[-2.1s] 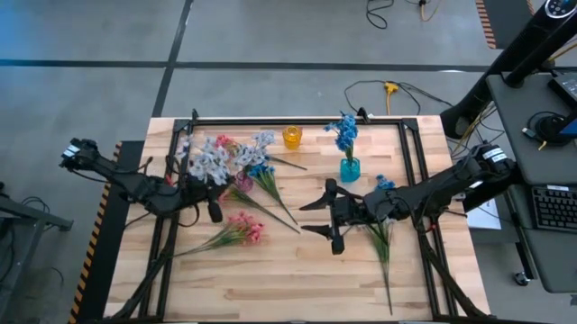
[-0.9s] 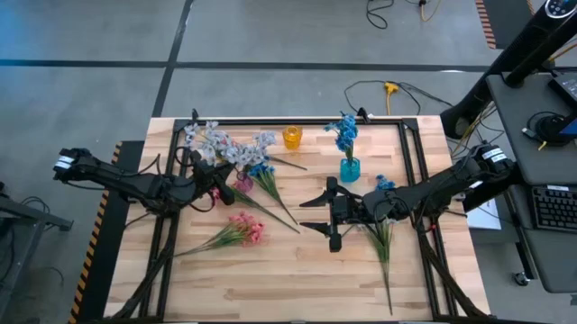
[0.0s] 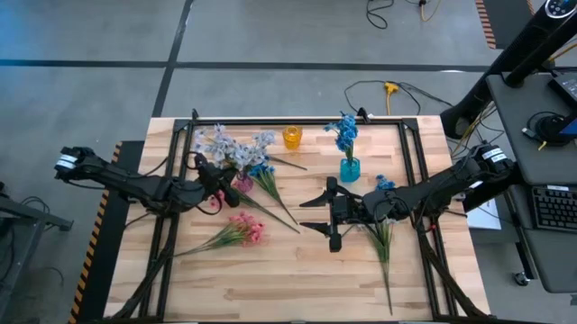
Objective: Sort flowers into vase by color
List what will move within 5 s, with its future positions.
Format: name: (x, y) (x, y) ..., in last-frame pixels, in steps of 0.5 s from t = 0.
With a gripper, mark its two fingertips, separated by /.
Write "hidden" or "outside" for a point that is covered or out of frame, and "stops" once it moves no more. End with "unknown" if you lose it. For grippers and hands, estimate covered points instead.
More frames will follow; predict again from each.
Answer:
white flower bunch: (225, 156) (227, 159) (234, 168) stops
robot's left gripper: (239, 164)/(240, 165) (239, 165)/(240, 167) (236, 165)/(243, 173) (234, 170)/(242, 183) (220, 175)/(228, 188) (214, 183)/(222, 196) (215, 222)/(218, 237) (205, 240)/(210, 255) (202, 237)/(206, 251) (200, 238)/(203, 248) (201, 244)/(201, 245)
robot's right gripper: (300, 222)/(300, 206) (300, 222)/(299, 206) (300, 222)/(299, 206) (300, 222)/(300, 206) (300, 220)/(301, 205) (301, 208)/(305, 195) (310, 219)/(313, 206) (315, 230)/(318, 218) stops

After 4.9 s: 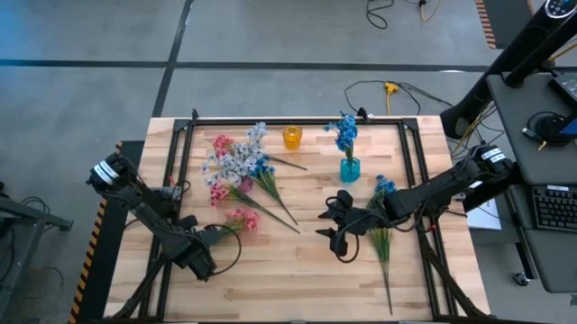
pink flower bunch: (229, 229) (246, 248) (268, 246) (287, 244) (294, 241) (298, 238) (303, 238) (313, 228) (320, 207) (308, 165) (294, 118)
robot's left gripper: (201, 243)/(201, 244) (217, 259)/(217, 259) (259, 258)/(259, 258) (276, 240)/(276, 240) (284, 239)/(284, 239) (287, 237)/(287, 237) (286, 232)/(286, 243) (276, 222)/(278, 241) (256, 222)/(257, 240) (236, 200)/(240, 216) (228, 192)/(232, 208)
robot's right gripper: (316, 231)/(318, 218) (318, 236)/(319, 223) (312, 244)/(312, 229) (295, 250)/(295, 234) (280, 250)/(280, 234) (280, 241)/(280, 239) (285, 238)/(285, 238) (308, 230)/(308, 229) (310, 216)/(310, 216) (291, 159)/(291, 159) (284, 110)/(284, 110)

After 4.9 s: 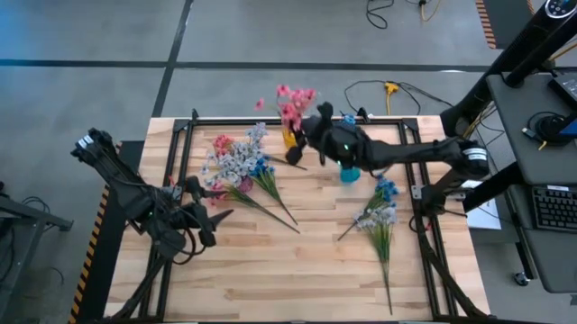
pink flower bunch: (294, 120) (292, 109) (290, 98) (288, 87) (288, 98) (287, 104) (282, 109) (276, 114) (271, 119) stops
robot's left gripper: (229, 192)/(233, 208) (228, 191)/(232, 207) (227, 191)/(232, 207) (227, 191)/(232, 207) (227, 191)/(232, 207) (227, 191)/(232, 207) (228, 191)/(232, 207) (230, 195)/(234, 212) (234, 205)/(236, 223) (233, 216)/(235, 233) (229, 219)/(230, 235)
robot's right gripper: (284, 118)/(285, 118) (284, 92)/(284, 92) (284, 95)/(284, 95) (283, 98)/(285, 96) (284, 102)/(290, 96) (287, 107)/(296, 98) (297, 111)/(307, 99) (309, 123)/(318, 110) (308, 179)/(313, 164) (283, 205)/(286, 190) (266, 203)/(270, 190)

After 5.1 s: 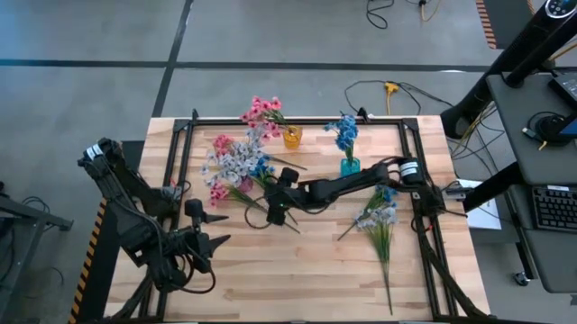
blue flower bunch: (266, 181) (266, 181) (266, 181) (266, 181) (265, 180) (275, 175) (286, 177) (314, 162) (349, 140) (356, 126) (352, 129)
robot's left gripper: (228, 217)/(230, 234) (241, 258)/(235, 273) (233, 245)/(228, 262) (232, 234)/(229, 252) (232, 234)/(229, 252) (231, 225)/(230, 243) (227, 212)/(229, 231) (227, 209)/(230, 227) (226, 205)/(230, 223) stops
robot's right gripper: (267, 199)/(271, 186) (267, 196)/(275, 180) (269, 197)/(276, 183) (271, 194)/(274, 187) (271, 190)/(272, 189) (281, 179)/(281, 179) (292, 187)/(293, 187) (313, 168)/(313, 167) (343, 148)/(344, 147) (351, 136)/(351, 136) (349, 137)/(349, 136)

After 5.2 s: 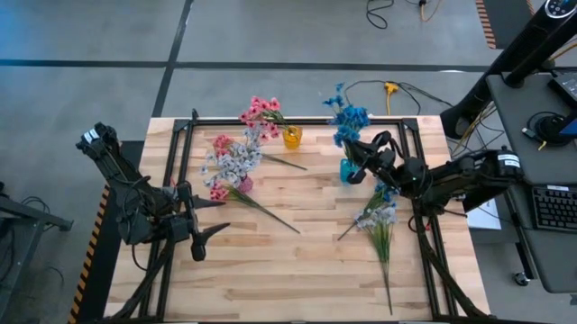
blue flower bunch: (351, 131) (347, 133) (343, 135) (340, 135) (336, 134) (332, 134) (328, 134) (324, 136) (319, 137) stops
robot's left gripper: (226, 205)/(230, 223) (226, 205)/(230, 223) (226, 205)/(230, 223) (226, 205)/(230, 223) (226, 205)/(230, 223) (226, 204)/(230, 222) (226, 204)/(230, 222) (226, 204)/(230, 222) (254, 213)/(257, 232) (299, 220)/(302, 238) (311, 188)/(319, 202)
robot's right gripper: (347, 139)/(347, 138) (342, 141)/(343, 140) (340, 141)/(340, 140) (336, 142)/(336, 141) (336, 141)/(338, 139) (336, 142)/(340, 137) (337, 141)/(337, 141) (334, 150)/(334, 150) (334, 164)/(334, 163) (326, 180)/(326, 179) (342, 170)/(342, 169)

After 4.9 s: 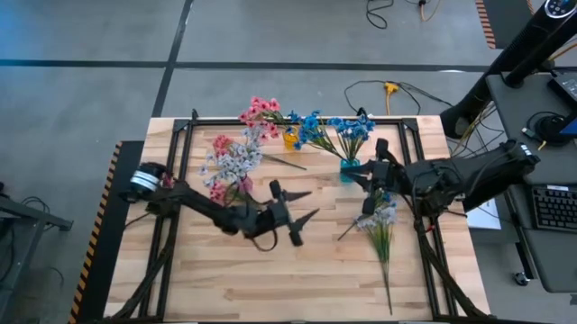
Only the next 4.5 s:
robot's left gripper: (312, 193)/(319, 208) (313, 195)/(322, 208) (288, 198)/(299, 213) (250, 186)/(260, 203) (232, 179)/(241, 196) stops
robot's right gripper: (341, 171)/(341, 170) (344, 170)/(344, 169) (337, 159)/(337, 157) (325, 165)/(330, 152) (320, 155)/(326, 142) (320, 148)/(326, 136) (319, 147)/(323, 139) (320, 143)/(321, 141) (322, 141)/(323, 139) (330, 137)/(331, 136)

